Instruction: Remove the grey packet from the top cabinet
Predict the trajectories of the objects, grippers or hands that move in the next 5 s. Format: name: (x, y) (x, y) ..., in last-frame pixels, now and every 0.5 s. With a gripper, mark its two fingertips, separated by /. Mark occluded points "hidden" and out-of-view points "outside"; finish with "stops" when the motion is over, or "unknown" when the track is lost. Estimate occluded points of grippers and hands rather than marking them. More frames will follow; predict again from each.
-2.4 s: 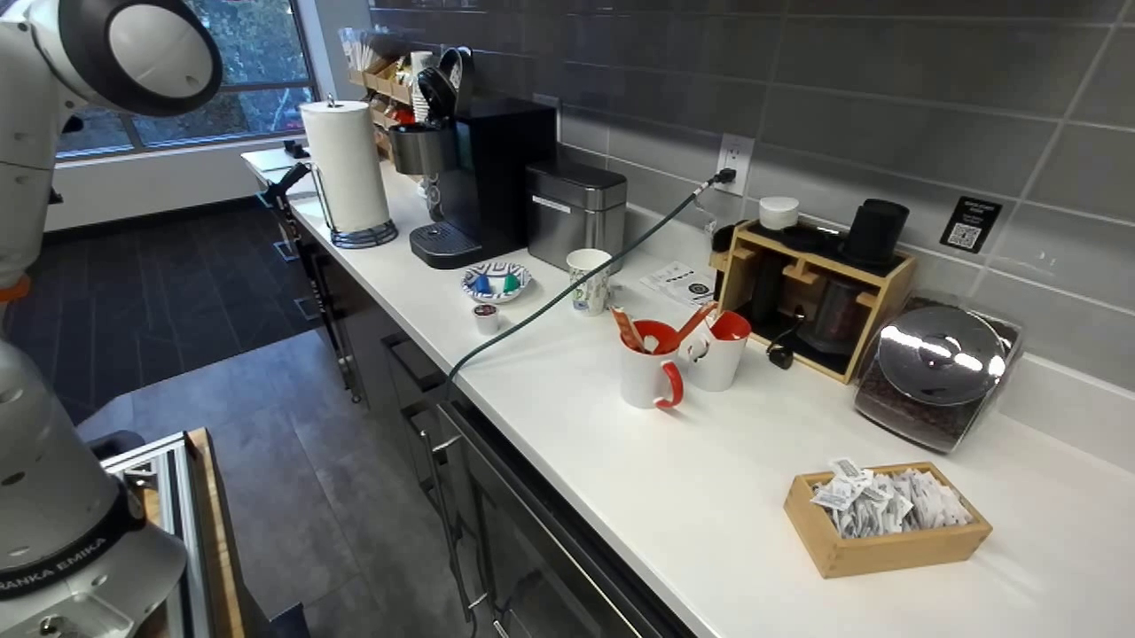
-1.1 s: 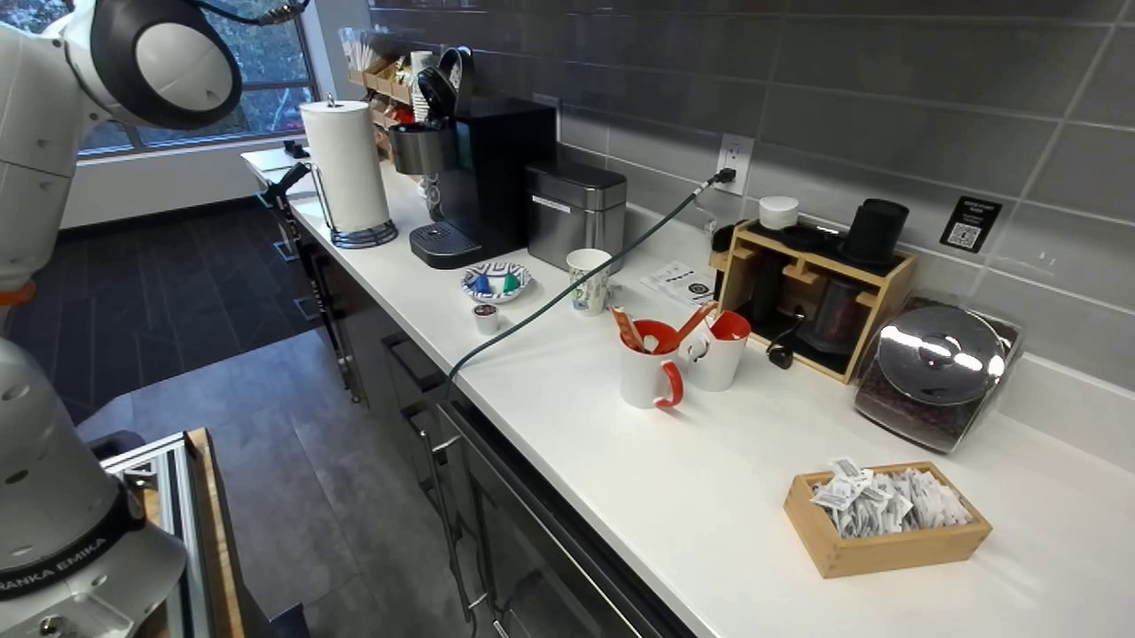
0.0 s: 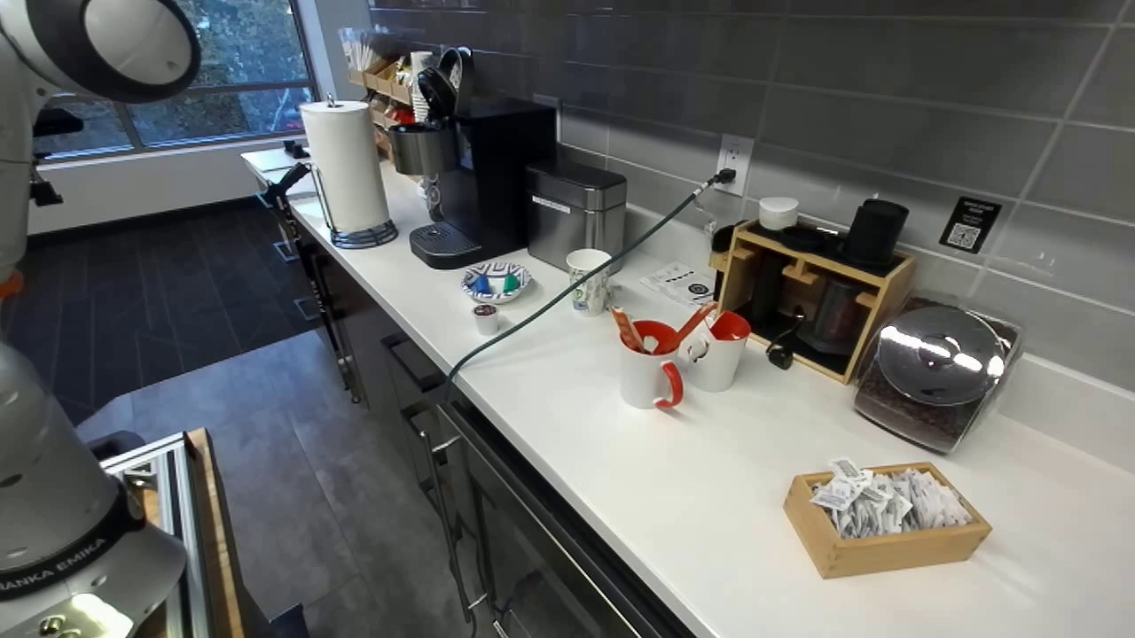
grey packet: hidden hidden hidden (351, 12) (359, 15) (385, 25) (395, 33) (392, 29) (395, 31) (400, 38) (402, 43)
gripper: outside outside outside outside outside (386, 9)/(386, 9) (385, 25)/(385, 24) (386, 10)/(386, 9) (388, 9)/(388, 8) (399, 32)/(399, 31) (401, 28)/(401, 27)

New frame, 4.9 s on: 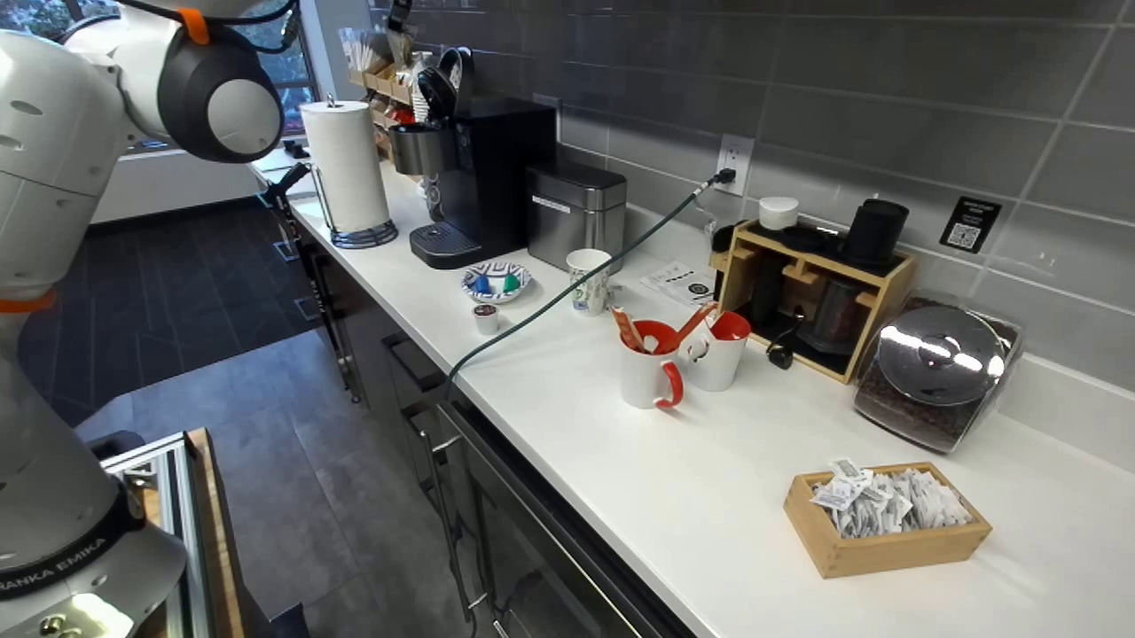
grey packet: (401, 44) (410, 37) (424, 31) (465, 36) (478, 46) (483, 57) (474, 64) (473, 77) (472, 119) (474, 150) (485, 139)
gripper: (397, 31)/(397, 30) (415, 18)/(416, 17) (416, 18)/(416, 17) (451, 25)/(451, 24) (495, 22)/(495, 21) (473, 42)/(473, 41) (463, 50)/(463, 49) (465, 61)/(465, 60) (455, 113)/(455, 113) (464, 143)/(463, 143) (465, 144)/(465, 143)

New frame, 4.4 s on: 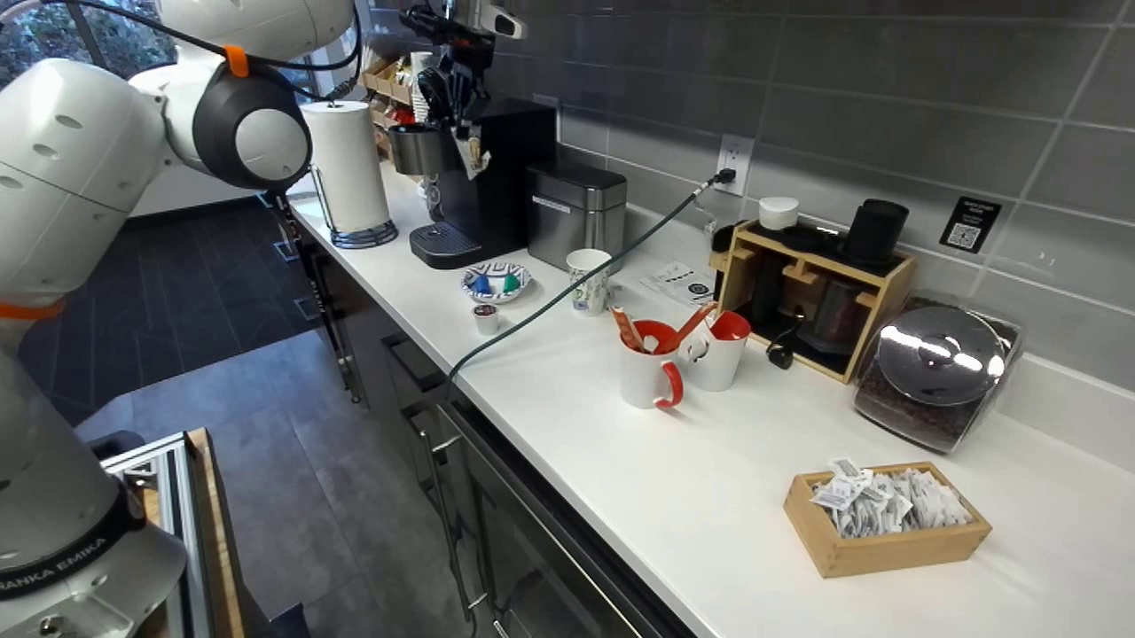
grey packet: (472, 152) (482, 141) (493, 129) (487, 115) (481, 112) (472, 114) (453, 105) (457, 103) (470, 104) (475, 94) (479, 82)
gripper: (463, 139)/(463, 139) (462, 145)/(462, 145) (485, 121)/(484, 120) (479, 101)/(478, 101) (474, 98)/(474, 97) (463, 101)/(463, 101) (438, 87)/(438, 87) (450, 90)/(450, 90) (461, 90)/(461, 90) (462, 90)/(462, 90) (467, 65)/(467, 65)

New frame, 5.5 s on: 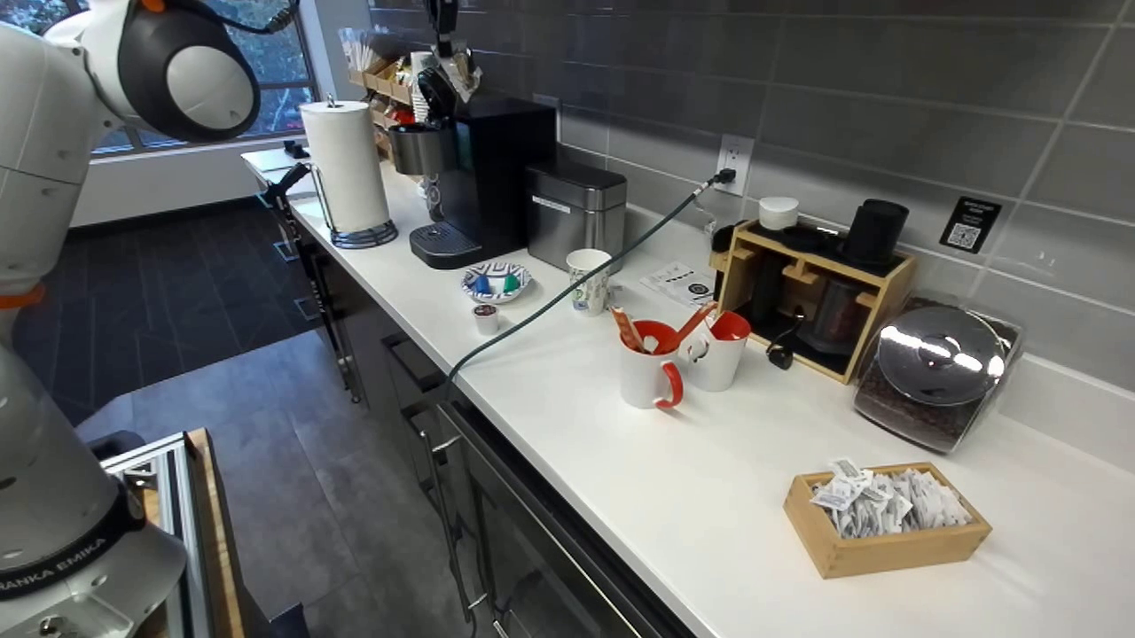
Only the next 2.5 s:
grey packet: (459, 74) (451, 74) (456, 117) (462, 162) (477, 229) (490, 275)
gripper: (448, 57)/(447, 57) (438, 57)/(438, 57) (439, 62)/(439, 61) (445, 78)/(445, 78) (453, 79)/(449, 73) (417, 64)/(409, 54)

